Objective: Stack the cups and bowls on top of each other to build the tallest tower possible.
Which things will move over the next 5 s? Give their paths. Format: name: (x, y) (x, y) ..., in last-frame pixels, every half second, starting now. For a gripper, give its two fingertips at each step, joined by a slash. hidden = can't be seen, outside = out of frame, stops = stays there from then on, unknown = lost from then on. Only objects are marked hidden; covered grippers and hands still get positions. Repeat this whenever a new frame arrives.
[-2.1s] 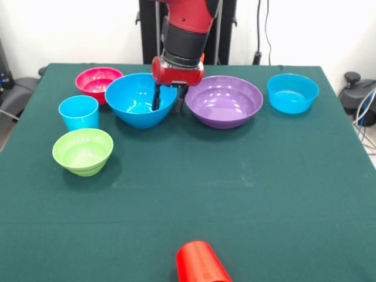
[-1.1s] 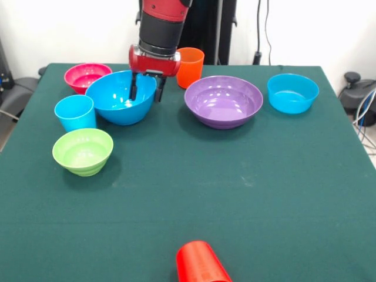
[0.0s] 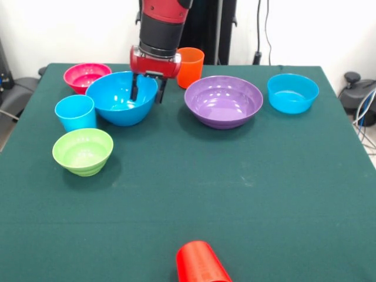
large blue bowl: (122, 98) (128, 97) (141, 97) (132, 101) (132, 101) (132, 101) (129, 103) (125, 103) (123, 105) (127, 107) (142, 111)
robot gripper: (133, 100)/(158, 103) (153, 102)/(177, 107) (164, 104)/(178, 106) (159, 102)/(167, 103) (159, 101)/(168, 103) (159, 103)/(168, 105) (157, 105)/(165, 108) (152, 106)/(161, 109) (151, 107)/(160, 110) (155, 109)/(164, 112) (170, 113)/(179, 117)

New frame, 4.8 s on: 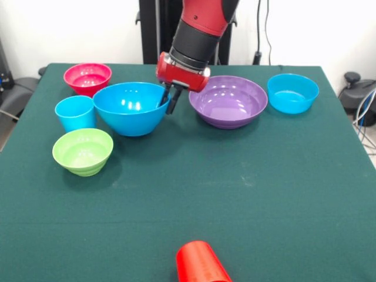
large blue bowl: (132, 108) (159, 114) (172, 123) (160, 125) (143, 127) (144, 131) (147, 129) (150, 132) (154, 136) (156, 143) (162, 160)
robot gripper: (159, 110)/(169, 114) (186, 117)/(196, 121) (200, 125)/(210, 128) (187, 128)/(197, 132) (171, 130)/(181, 134) (173, 132)/(183, 136) (175, 130)/(185, 135) (179, 134)/(189, 139) (183, 138)/(193, 144) (187, 145)/(197, 152) (194, 160)/(204, 167)

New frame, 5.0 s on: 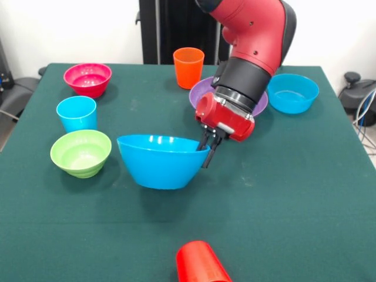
large blue bowl: (162, 160) (144, 173) (134, 182) (132, 198) (127, 200) (147, 193) (176, 181) (199, 172) (215, 166) (235, 162) (265, 153)
robot gripper: (194, 160)/(204, 167) (178, 170)/(187, 178) (169, 178)/(179, 184) (169, 192)/(180, 195) (164, 192)/(177, 195) (182, 183)/(194, 187) (209, 169)/(220, 173) (228, 159)/(241, 161) (240, 150)/(252, 151) (256, 143)/(268, 142) (280, 133)/(292, 131)

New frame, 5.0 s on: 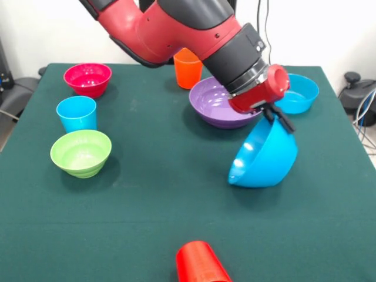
large blue bowl: (265, 153) (282, 143) (286, 135) (286, 125) (282, 116) (275, 116) (272, 125) (269, 138) (267, 134) (295, 143) (334, 177)
purple bowl: (228, 102) (228, 102) (228, 102) (227, 101) (224, 100) (217, 99) stops
robot gripper: (280, 133)/(292, 131) (295, 123)/(308, 122) (298, 118)/(311, 116) (298, 109)/(311, 106) (294, 100)/(307, 97) (288, 102)/(301, 99) (285, 117)/(298, 114) (285, 124)/(299, 121) (287, 117)/(302, 114) (322, 126)/(338, 122) (366, 157)/(375, 152)

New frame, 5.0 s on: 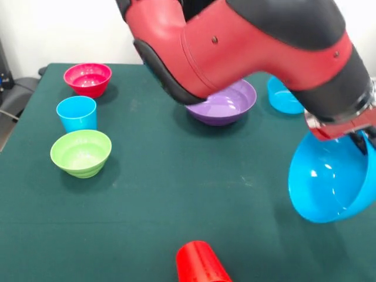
large blue bowl: (335, 175) (329, 196) (328, 212) (341, 211) (352, 203) (346, 199) (331, 193) (315, 197) (309, 213) (305, 213) (296, 209)
robot gripper: (367, 155)/(375, 150) (359, 176)/(372, 172) (357, 191)/(371, 188) (368, 187)/(375, 184) (375, 175)/(375, 172) (371, 173)/(375, 170) (353, 168)/(366, 164) (335, 174)/(347, 171) (330, 182)/(354, 170) (329, 184)/(357, 169) (321, 183)/(350, 168)

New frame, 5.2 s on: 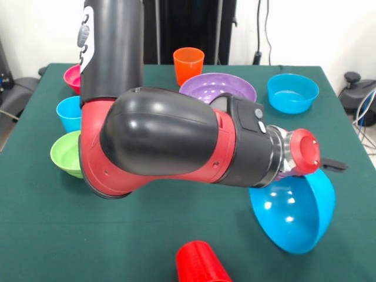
large blue bowl: (292, 208) (289, 209) (343, 177) (308, 164) (320, 167) stops
robot gripper: (318, 182)/(347, 167) (299, 176)/(327, 163) (273, 170)/(303, 157) (254, 174)/(284, 161) (248, 180)/(277, 169) (244, 184)/(274, 175) (229, 182)/(269, 177) (227, 179)/(267, 174) (229, 174)/(270, 170) (249, 174)/(289, 171) (270, 179)/(309, 178)

